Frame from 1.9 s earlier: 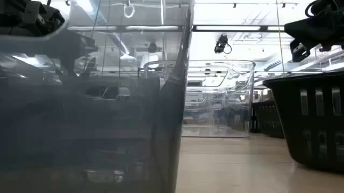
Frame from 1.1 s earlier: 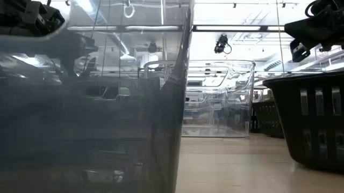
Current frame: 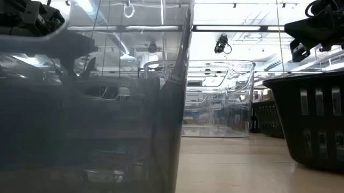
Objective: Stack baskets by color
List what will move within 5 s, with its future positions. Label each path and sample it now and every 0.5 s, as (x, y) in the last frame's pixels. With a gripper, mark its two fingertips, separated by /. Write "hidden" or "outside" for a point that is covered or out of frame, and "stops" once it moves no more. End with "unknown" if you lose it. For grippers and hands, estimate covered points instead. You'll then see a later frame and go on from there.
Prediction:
clear plastic bin: (199, 99) (199, 99) (199, 99) (199, 99) (199, 99) (199, 99) (199, 99) (199, 99) (199, 99) (203, 99) (203, 86)
robot's right gripper: (284, 28)/(283, 28) (284, 19)/(283, 20) outside (288, 6)/(288, 7) (275, 51)/(274, 52) (264, 41)/(263, 42) (234, 30)/(233, 32) (196, 48)/(194, 55) (186, 82)/(186, 85) (197, 97)/(196, 98) (197, 76)/(197, 76)

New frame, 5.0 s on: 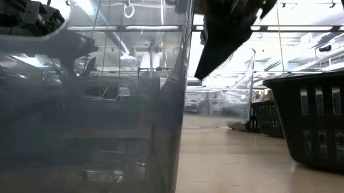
clear plastic bin: (203, 86) (212, 73) (221, 60) (230, 47) (234, 75) (237, 93) (238, 98) stops
black slotted basket: (288, 118) (288, 118) (288, 118) (288, 118) (298, 118) (304, 118) hidden hidden hidden hidden hidden
black slotted basket: (255, 117) (255, 117) (255, 117) (255, 117) (259, 117) (263, 117) (265, 117) stops
robot's right gripper: (197, 76)/(197, 76) (204, 18)/(204, 18) (226, 9)/(226, 9) (233, 46)/(233, 46) (243, 79)/(243, 79) (244, 79)/(242, 79) (243, 61)/(240, 63) (248, 67)/(247, 71) (251, 96)/(253, 98) (253, 85)/(251, 89) (312, 69)/(299, 76)

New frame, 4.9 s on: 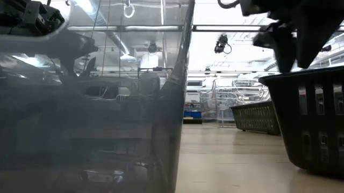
black slotted basket: hidden hidden hidden hidden hidden hidden (273, 68) (274, 76) (278, 90) (286, 105) (291, 113)
black slotted basket: (266, 117) (266, 117) (266, 117) (267, 118) (268, 118) (269, 118) (270, 118) (271, 118) (277, 119) (286, 119) (291, 119)
robot's right gripper: (297, 69)/(281, 76) outside/(341, 83) outside outside outside (326, 75)/(326, 76) (287, 70)/(287, 70) (267, 72)/(267, 72) (285, 86)/(285, 86) (299, 99)/(300, 100) (295, 99)/(310, 102)

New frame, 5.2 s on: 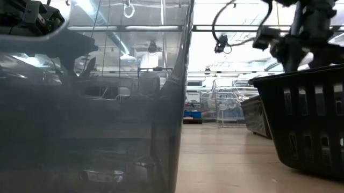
black slotted basket: (309, 120) (309, 120) (309, 120) (309, 120) (309, 120) (309, 120) (309, 120) (308, 120) (302, 102) (298, 50) (293, 20)
robot's right gripper: (289, 87)/(306, 91) (213, 32)/(224, 44) (219, 10)/(229, 22) (276, 41)/(266, 54) (275, 75)/(264, 80) (282, 76)/(264, 84) (293, 94)/(258, 102) (290, 117)/(266, 120) (284, 117)/(282, 118) (270, 44)/(269, 45) (248, 25)/(248, 25)

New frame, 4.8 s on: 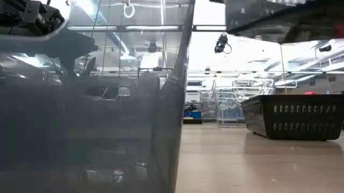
black slotted basket: (293, 11) (294, 34) (295, 56) (297, 79) (290, 90) (285, 100) (287, 104) (288, 107) (285, 107) stops
black slotted basket: (292, 114) (292, 114) (292, 114) (292, 114) (291, 114) (284, 115) (287, 116) (288, 115) (284, 114) stops
black slotted basket: (292, 119) (292, 119) (292, 119) (292, 119) (291, 119) (284, 121) (287, 121) (288, 121) (284, 120) stops
robot's right gripper: (257, 19)/(257, 20) (258, 45)/(258, 45) (272, 58)/(272, 58) (268, 69)/(267, 69) (259, 78)/(259, 78) (261, 85)/(261, 85) (272, 87)/(271, 88) (241, 74)/(242, 76) (241, 71)/(240, 75) (239, 49)/(236, 53) (260, 42)/(255, 48)

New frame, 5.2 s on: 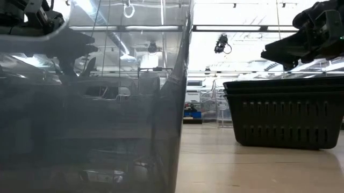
clear plastic bin: (105, 115) (105, 115) (105, 115) (105, 115) (105, 115) (105, 115) (105, 114) (106, 113) (125, 87) (169, 36) (193, 19)
robot's left gripper: (96, 48)/(94, 40) (92, 53)/(88, 45) (91, 50)/(85, 41) (94, 66)/(90, 61) (108, 74)/(106, 73) (106, 74)/(100, 73) (105, 101)/(98, 103) (106, 113)/(103, 114) (135, 86)/(135, 86) (195, 17)/(195, 17) (229, 18)/(229, 17)
robot's right gripper: (264, 47)/(259, 53) (267, 42)/(263, 49) (267, 40)/(263, 51) stops

